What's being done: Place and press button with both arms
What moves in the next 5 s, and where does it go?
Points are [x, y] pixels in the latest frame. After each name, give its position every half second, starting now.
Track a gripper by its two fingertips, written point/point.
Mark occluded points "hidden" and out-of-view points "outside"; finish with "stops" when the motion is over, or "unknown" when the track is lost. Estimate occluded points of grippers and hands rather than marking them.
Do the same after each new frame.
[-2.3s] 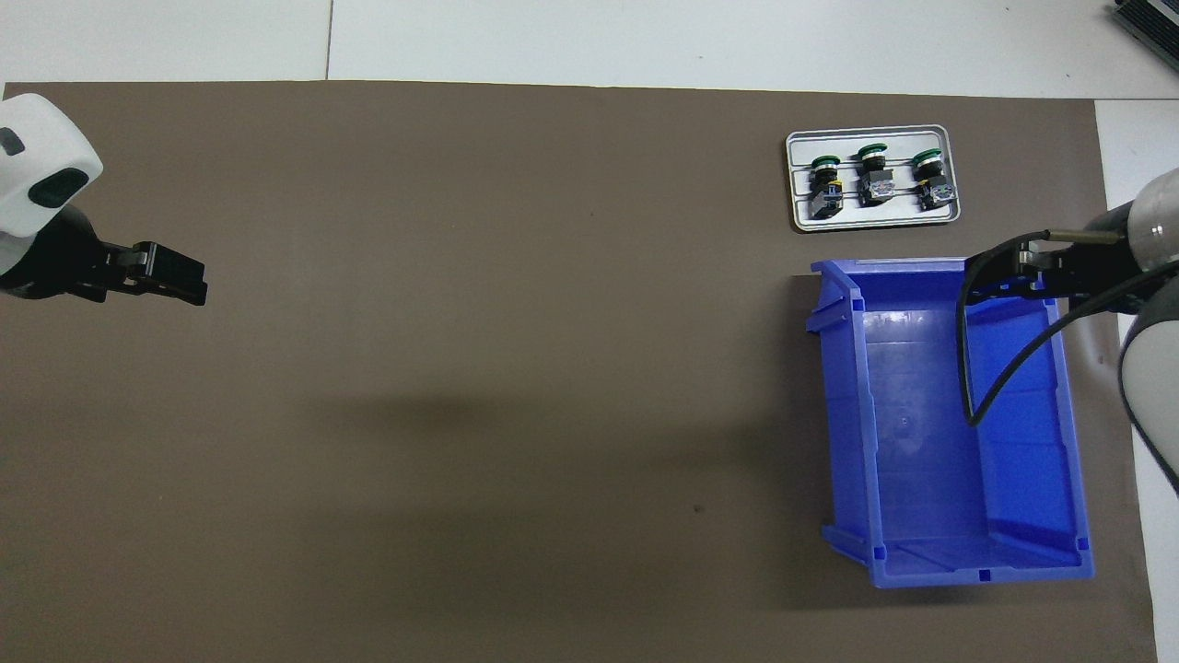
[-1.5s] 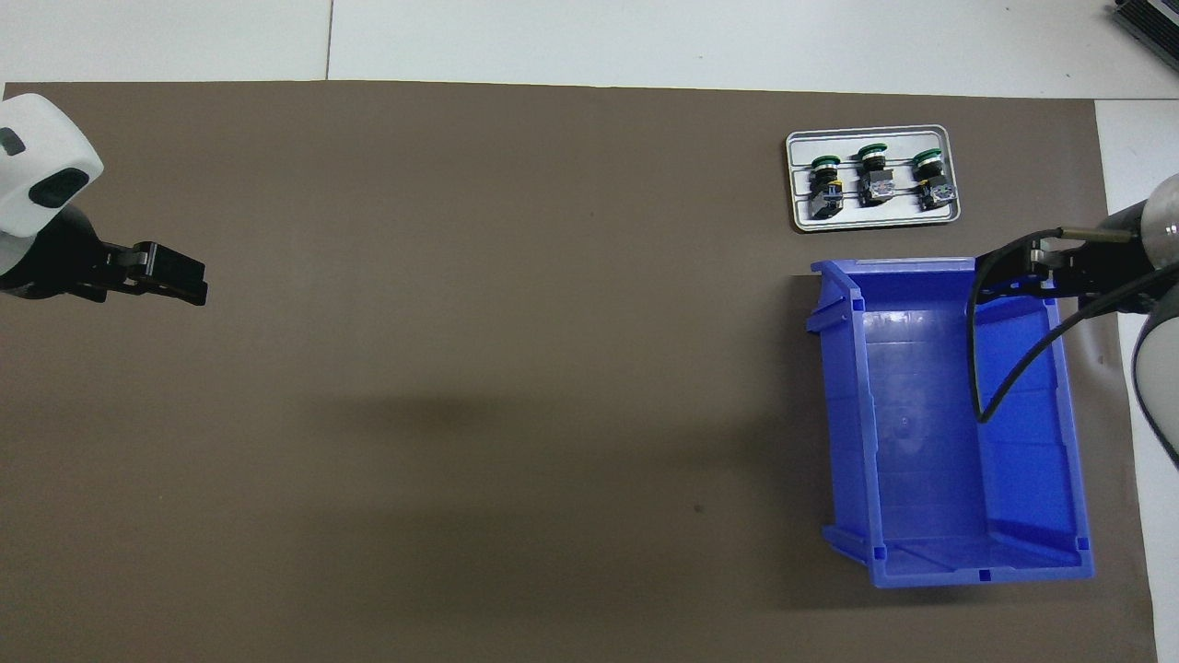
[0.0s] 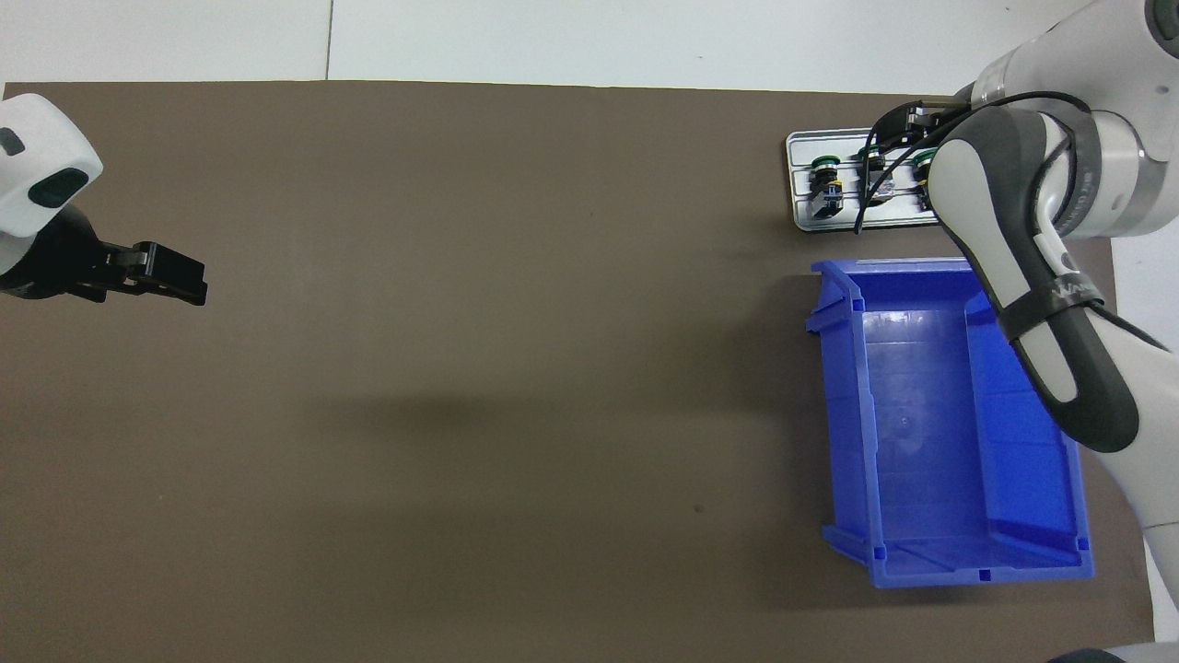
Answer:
green push button: [875, 175] [875, 175] [875, 175] [876, 173] [879, 166] [888, 152] hidden hidden hidden hidden [516, 341]
robot's right gripper: [957, 150]/[887, 145] [934, 158]/[871, 159] [928, 159]/[869, 164] [911, 172]/[856, 177] [893, 178]/[867, 181] [909, 151]/[881, 150] [838, 170]/[810, 158] [695, 220]/[673, 198] [572, 316]/[554, 290] [543, 348]/[534, 318] [508, 366]/[506, 337]

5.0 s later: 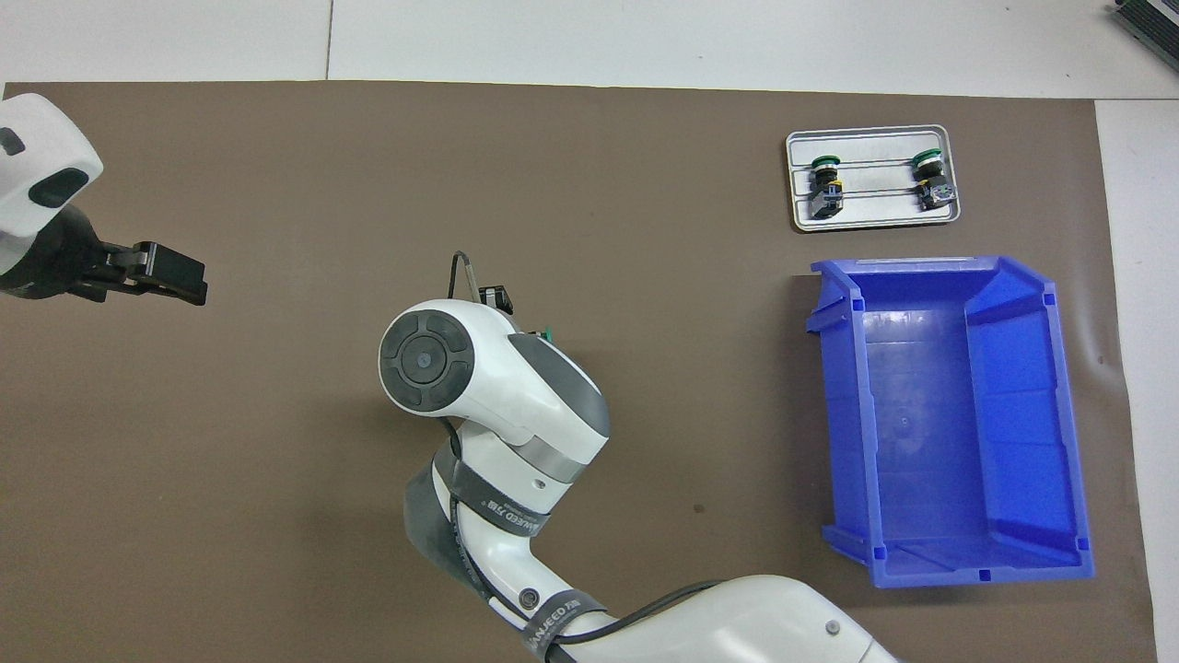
green push button: [516, 341] [507, 352] [499, 362] [490, 373] [490, 374] [490, 374] [490, 374] [490, 374] hidden hidden hidden
robot's left gripper: [195, 292]/[99, 291] [195, 292]/[99, 291] [199, 293]/[104, 290] [226, 290]/[131, 283] [302, 238]/[208, 232] [358, 279]/[276, 238] [450, 317]/[406, 247] [480, 354]/[463, 280] [498, 401]/[492, 332] [513, 412]/[508, 348] [512, 411]/[505, 349]
robot's right gripper: [506, 367]/[504, 338] [483, 374]/[483, 345] [486, 384]/[487, 356] [485, 396]/[487, 352] [506, 373]/[497, 305] [633, 357]/[600, 290] [793, 342]/[735, 283] [972, 317]/[886, 283] [1049, 296]/[949, 278] [1048, 307]/[947, 298] [1043, 313]/[942, 308]

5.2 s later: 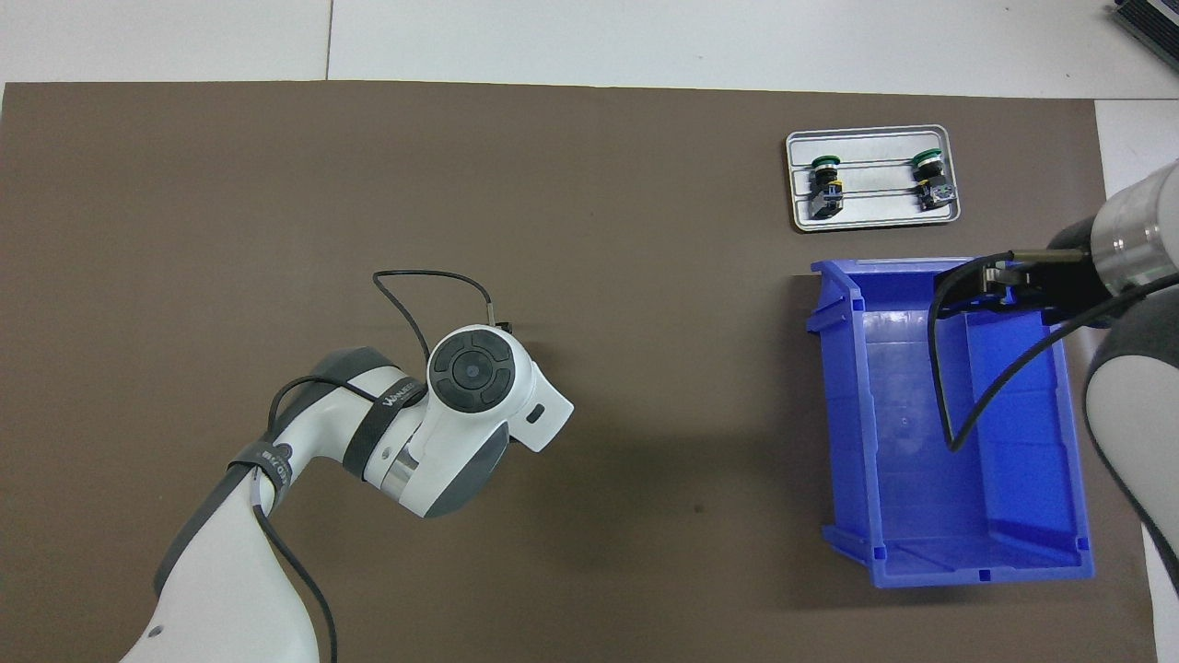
green push button: hidden hidden hidden hidden hidden [370, 285] [357, 291] [384, 309] [412, 327] [446, 337] [476, 366]
robot's left gripper: [513, 409]/[505, 349] [506, 393]/[498, 350] [499, 374]/[494, 353] [486, 324]/[475, 303] [445, 305]/[432, 284] [364, 292]/[353, 272] [367, 317]/[356, 297] [383, 351]/[372, 332] [420, 339]/[407, 321] [458, 330]/[445, 313] [490, 364]/[479, 345]

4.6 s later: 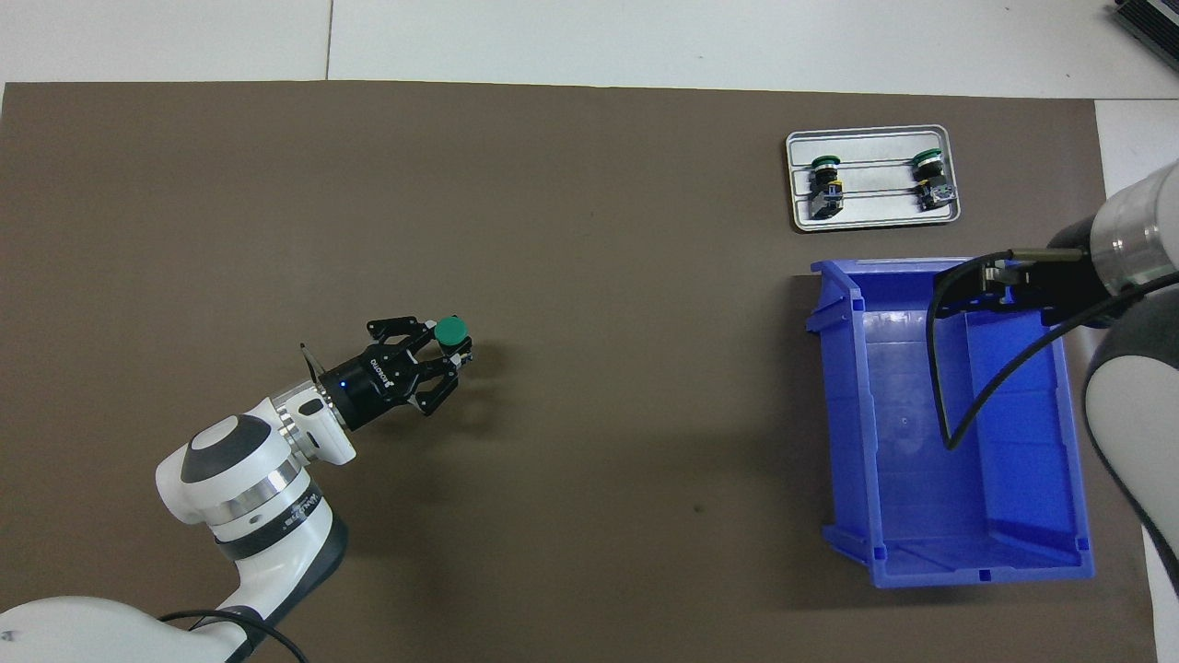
green push button: [453, 337] [480, 371] [483, 392] [486, 401] stops
robot's left gripper: [466, 333]/[453, 316] [493, 369]/[482, 350] [497, 394]/[486, 372] [498, 413]/[474, 366] [489, 424]/[459, 368] [452, 400]/[422, 347] [364, 331]/[330, 280] [329, 237]/[290, 195] [309, 223]/[275, 182] [297, 260]/[255, 217] [285, 282]/[218, 247]

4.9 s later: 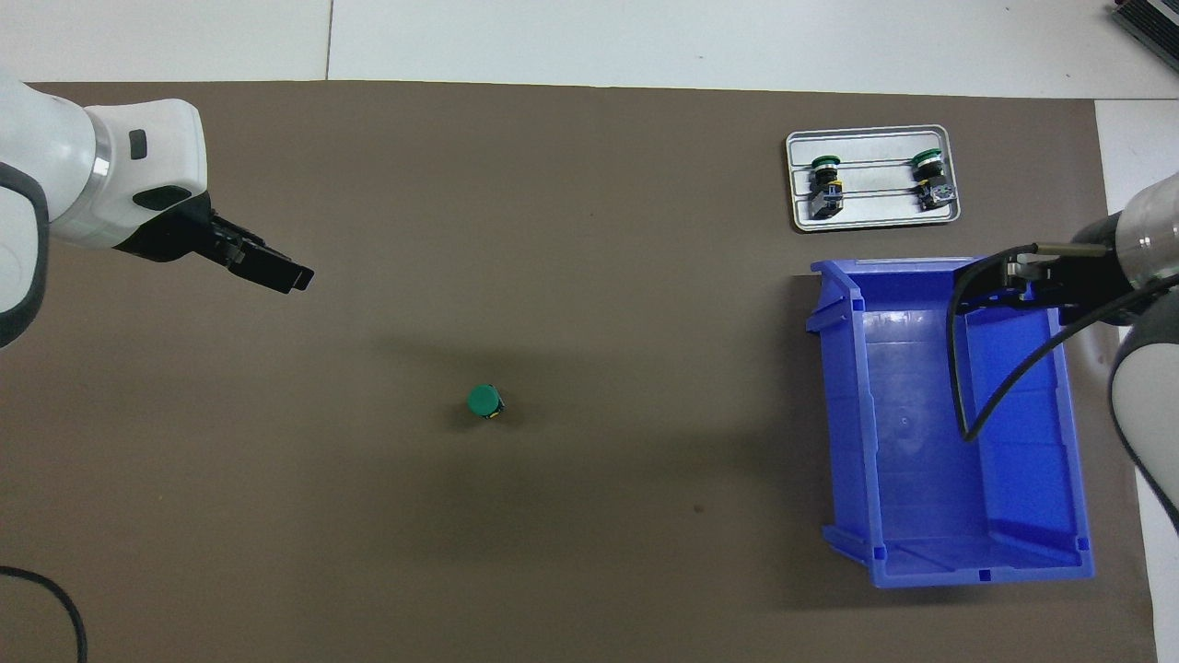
robot's left gripper: [304, 275]/[243, 237] [247, 289]/[162, 268] [393, 324]/[341, 318] [453, 352]/[445, 351] [481, 379]/[473, 378] [490, 401]/[483, 399] [491, 402]/[481, 401] [464, 374]/[443, 371] [241, 318]/[207, 316] [183, 310]/[99, 307] [178, 309]/[82, 307]
robot's right gripper: [1062, 313]/[961, 304] [1061, 313]/[960, 304] [1060, 313]/[959, 305] [1060, 313]/[959, 305] [1060, 313]/[959, 305] [1060, 311]/[958, 303] [1059, 311]/[957, 303] [1058, 310]/[958, 302] [970, 312]/[879, 282] [783, 350]/[714, 297] [636, 387]/[589, 325]

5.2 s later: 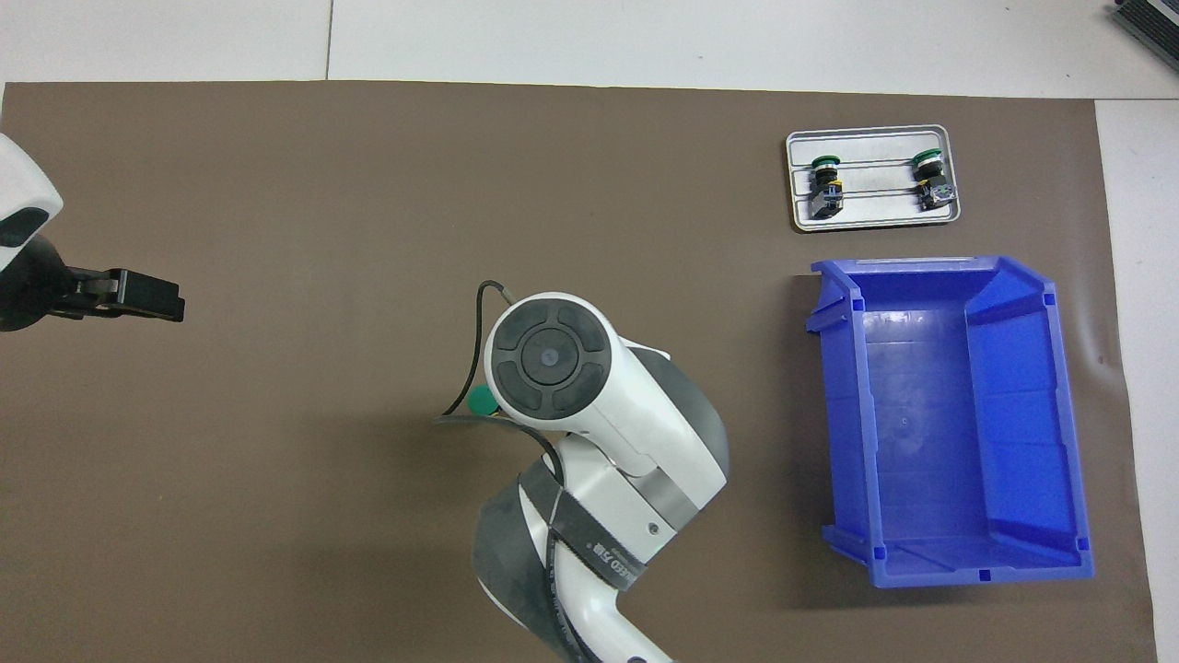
green push button: [486, 402] hidden hidden hidden hidden hidden hidden hidden [846, 311] hidden hidden
robot's right gripper: [592, 406]/[552, 343] [526, 426]/[496, 365] [503, 410]/[473, 353] [506, 417]/[478, 366] [499, 405]/[485, 380] [500, 388]/[483, 362] [606, 356]/[580, 333] [733, 328]/[699, 313] [898, 313]/[860, 306] [953, 296]/[919, 295] [944, 306]/[913, 307]

